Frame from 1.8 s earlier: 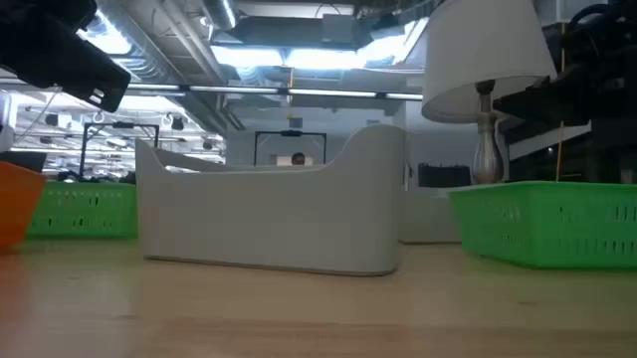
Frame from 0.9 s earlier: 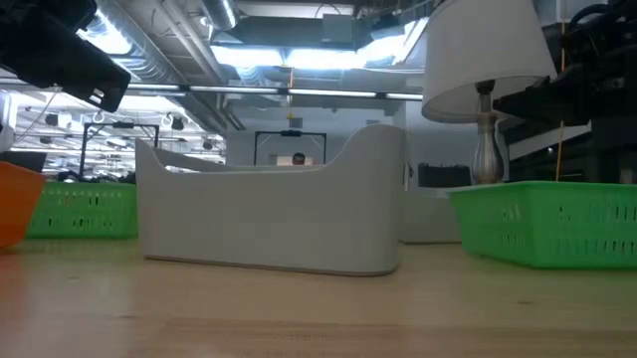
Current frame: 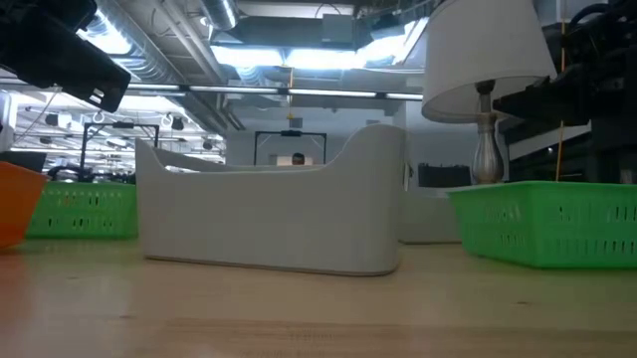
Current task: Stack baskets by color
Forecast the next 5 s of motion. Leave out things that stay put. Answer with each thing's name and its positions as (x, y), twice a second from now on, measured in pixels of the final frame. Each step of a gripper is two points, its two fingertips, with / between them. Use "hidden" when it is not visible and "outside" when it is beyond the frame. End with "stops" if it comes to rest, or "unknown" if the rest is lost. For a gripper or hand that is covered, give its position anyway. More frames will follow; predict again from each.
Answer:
robot's left gripper: (119, 73)/(108, 67) (120, 73)/(108, 70) outside outside outside (180, 8)/(180, 5) (183, 19)/(183, 16) (203, 23)/(204, 20) (247, 92)/(247, 91) (256, 159)/(255, 160) (246, 201)/(243, 201)
robot's right gripper: (499, 103)/(493, 105) (511, 90)/(501, 94) (515, 67)/(505, 77) (518, 25)/(507, 36) outside outside (433, 68)/(436, 73) (417, 102)/(420, 105) stops

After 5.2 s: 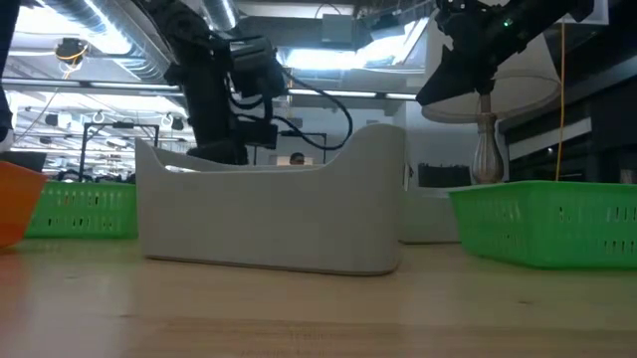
orange plastic basket: hidden (287, 118) (318, 168) (327, 171) (335, 174) (340, 176) hidden hidden hidden hidden hidden
robot's left gripper: (240, 216)/(238, 219) (292, 111)/(292, 111) (326, 162)/(326, 162) (345, 166)/(345, 166) (342, 169)/(342, 169) (342, 168)/(342, 169) (338, 179)/(338, 181) (339, 176)/(339, 179) (330, 181)/(330, 183) (334, 156)/(334, 158) (271, 131)/(271, 130)
robot's right gripper: (417, 101)/(420, 104) (417, 101)/(419, 104) (434, 119)/(436, 121) (457, 138)/(461, 140) (462, 142)/(466, 143) stops

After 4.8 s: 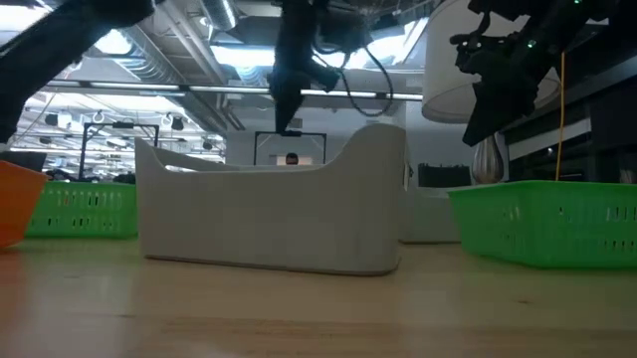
robot's left gripper: (279, 132)/(279, 132) (292, 186)/(293, 185) (313, 202)/(314, 203) (323, 202)/(324, 202) (336, 199)/(336, 200) (336, 195)/(337, 195) (281, 122)/(280, 121) (403, 166)/(403, 165) (263, 191)/(260, 191) (229, 125)/(228, 125) (154, 84)/(155, 83)
robot's right gripper: (465, 143)/(469, 145) (465, 143)/(468, 145) (465, 143)/(469, 145) (465, 143)/(469, 145) (465, 143)/(469, 145) (465, 143)/(469, 145) (442, 127)/(445, 129) (503, 160)/(509, 163) (507, 162)/(513, 164) (497, 159)/(503, 160) (472, 110)/(467, 119)

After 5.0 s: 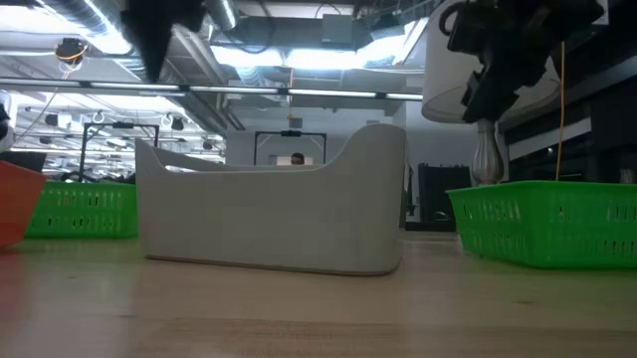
green plastic basket: (555, 225) (555, 225) (555, 225) (491, 167) (381, 79) (298, 64) (275, 137) (270, 154) hidden hidden hidden
robot's left gripper: (154, 84)/(155, 83) (127, 118)/(127, 117) (142, 116)/(143, 115) (143, 116)/(144, 115) (139, 112)/(139, 111) (143, 139)/(144, 137) (145, 138)/(145, 137) (145, 139)/(145, 137) (145, 139)/(145, 137) (145, 139)/(145, 137) (188, 140)/(189, 139)
robot's right gripper: (472, 110)/(467, 119) (492, 159)/(486, 170) (512, 226)/(500, 234) (453, 178)/(453, 178) (337, 23)/(337, 23) (281, 57)/(281, 57) (273, 136)/(273, 136) (268, 153)/(269, 153) (260, 151)/(263, 150) (299, 139)/(302, 142) (317, 127)/(320, 128)

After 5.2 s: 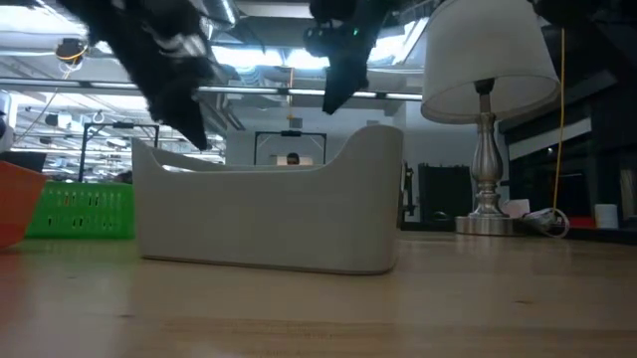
gray basket with raised ends: hidden hidden hidden hidden hidden hidden hidden (261, 165) (171, 116) (168, 146) (166, 170)
robot's left gripper: (206, 148)/(207, 148) (227, 187)/(227, 187) (233, 193)/(233, 193) (230, 189)/(230, 189) (236, 162)/(235, 162) (240, 166)/(232, 166) (236, 205)/(227, 205) (233, 182)/(233, 182) (152, 125)/(152, 125) (138, 146)/(138, 146) (144, 161)/(142, 161)
robot's right gripper: (325, 109)/(328, 111) (367, 65)/(368, 66) (403, 31)/(406, 32) (402, 14)/(404, 16) outside outside (492, 30)/(494, 34) (489, 32)/(491, 35) stops

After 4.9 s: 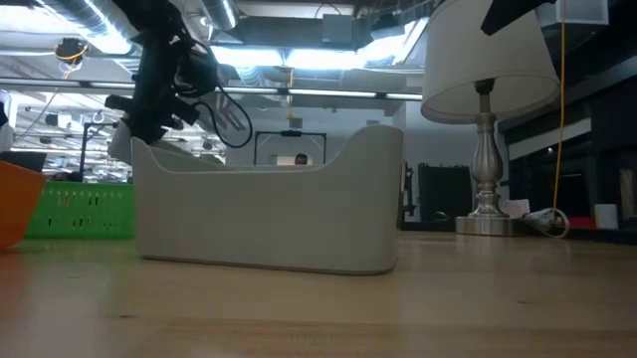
gray basket with raised ends: (166, 169) (164, 175) (162, 179) (162, 179) (162, 179) (162, 179) (166, 196) stops
gray basket with raised ends: (268, 205) (268, 205) (268, 205) (268, 205) (268, 205) (268, 205) (268, 205) (268, 205) (268, 205) (268, 205) (269, 143)
robot's left gripper: (140, 161)/(140, 161) (153, 162)/(149, 162) (144, 128)/(142, 132) (131, 141)/(131, 145) (144, 151)/(145, 155) (122, 125)/(123, 131) (124, 144)/(125, 149) (183, 146)/(185, 144) (252, 135)/(248, 129) (257, 180)/(249, 176) (250, 161)/(249, 161)
robot's right gripper: (485, 31)/(488, 33) (486, 31)/(488, 33) (486, 31)/(488, 33) (485, 31)/(488, 33) (486, 31)/(488, 33) (486, 31)/(488, 33) (485, 30)/(487, 33) (485, 30)/(487, 33) (473, 19)/(477, 20) (474, 22)/(478, 24) (475, 24)/(479, 25)

